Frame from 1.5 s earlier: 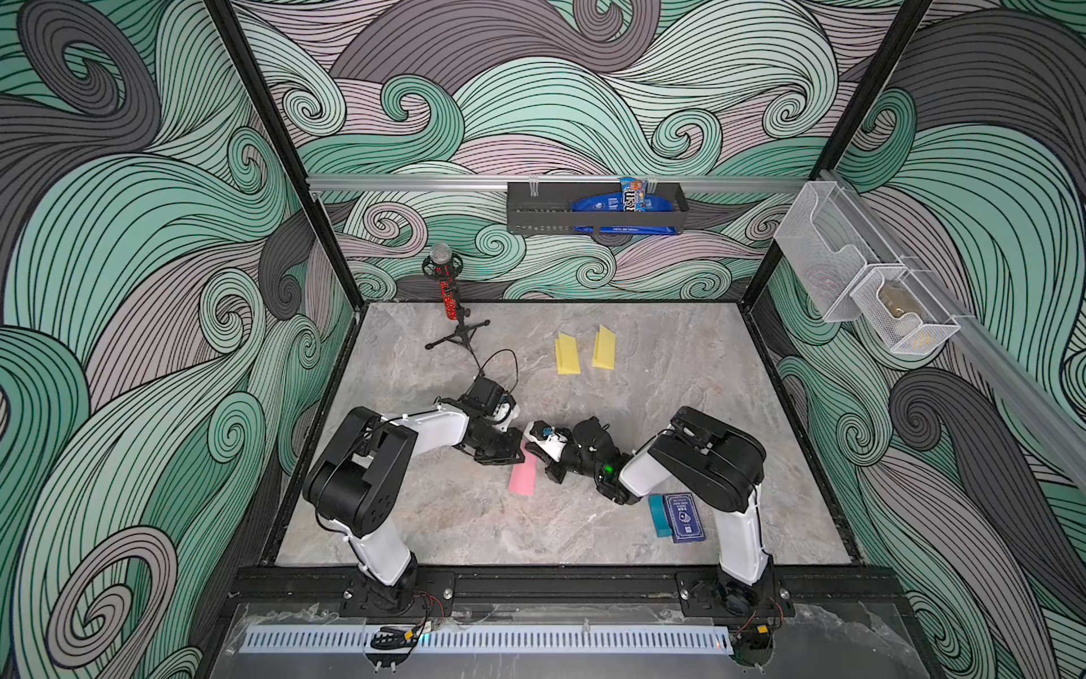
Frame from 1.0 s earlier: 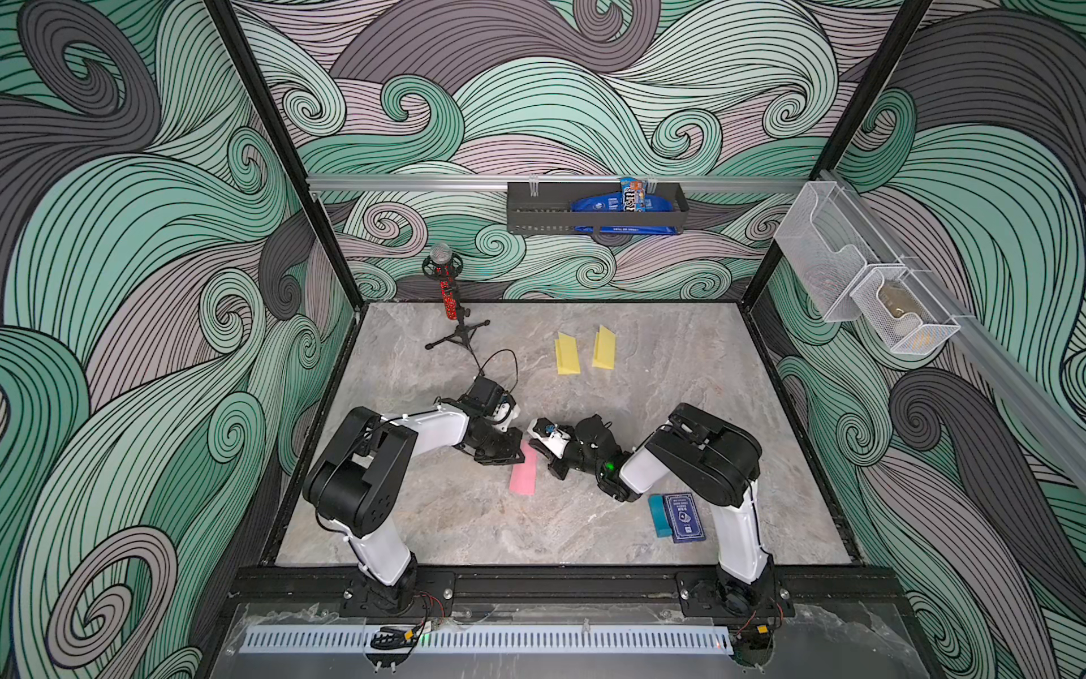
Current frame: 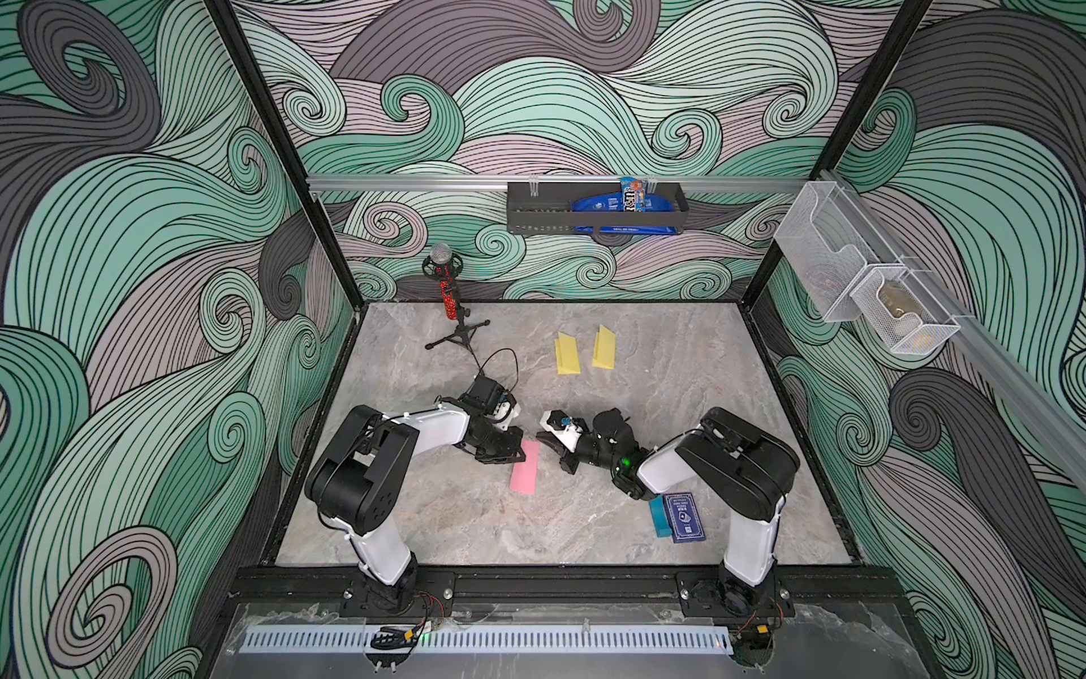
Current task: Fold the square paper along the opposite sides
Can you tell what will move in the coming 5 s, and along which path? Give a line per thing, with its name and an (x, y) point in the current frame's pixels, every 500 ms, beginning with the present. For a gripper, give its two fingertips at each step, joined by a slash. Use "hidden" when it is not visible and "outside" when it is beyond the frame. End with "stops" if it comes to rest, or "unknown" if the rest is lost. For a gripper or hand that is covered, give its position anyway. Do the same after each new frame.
pink folded paper: (524, 467) (524, 466) (523, 466) (523, 460) (526, 432) (529, 404) (529, 402) (528, 401) (525, 402) (520, 406) (518, 409)
left gripper: (526, 460)/(524, 455) (525, 459)/(523, 454) (524, 459)/(522, 454) (523, 453)/(522, 448) (525, 426)/(525, 421) (528, 399)/(528, 394) (527, 395)/(527, 390) (526, 391)/(526, 386) (522, 388)/(522, 383) stops
right gripper: (538, 435)/(562, 467) (537, 453)/(554, 481) (537, 471)/(546, 496) (537, 480)/(540, 501) (542, 453)/(544, 468) (546, 426)/(548, 435) (543, 423)/(543, 430) (539, 420)/(539, 425) (535, 422)/(535, 427) stops

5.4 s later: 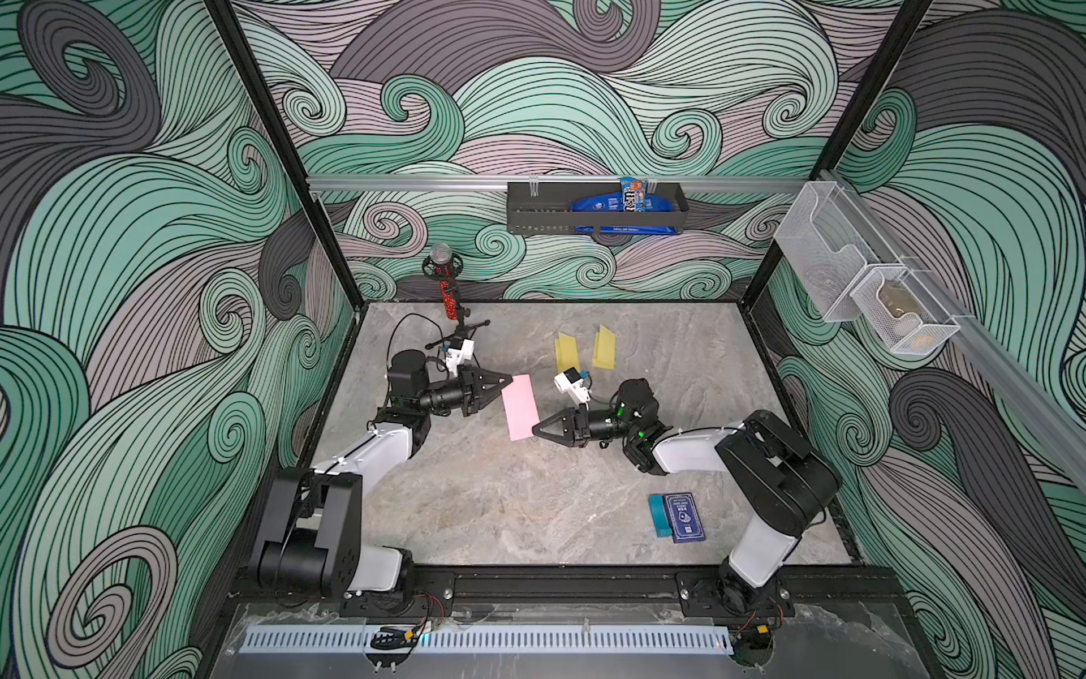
pink folded paper: (519, 407) (519, 411) (519, 412) (520, 366) (515, 355) (516, 358) stops
left gripper: (504, 392)/(512, 377) (497, 392)/(509, 375) (495, 390)/(507, 370) (486, 393)/(496, 378) (480, 414)/(490, 401) (480, 416)/(490, 404) (480, 416)/(490, 404) (476, 417)/(487, 403) (468, 410)/(465, 386) (460, 410)/(455, 380) (453, 414)/(451, 378)
right gripper: (533, 426)/(533, 431) (533, 429)/(533, 435) (533, 431)/(533, 436) (527, 381)/(527, 385) (518, 368)/(518, 371) (518, 370)/(518, 373) (521, 365)/(521, 370) (530, 364)/(532, 371) (582, 357)/(590, 382) (637, 360)/(640, 392) (690, 367)/(682, 401)

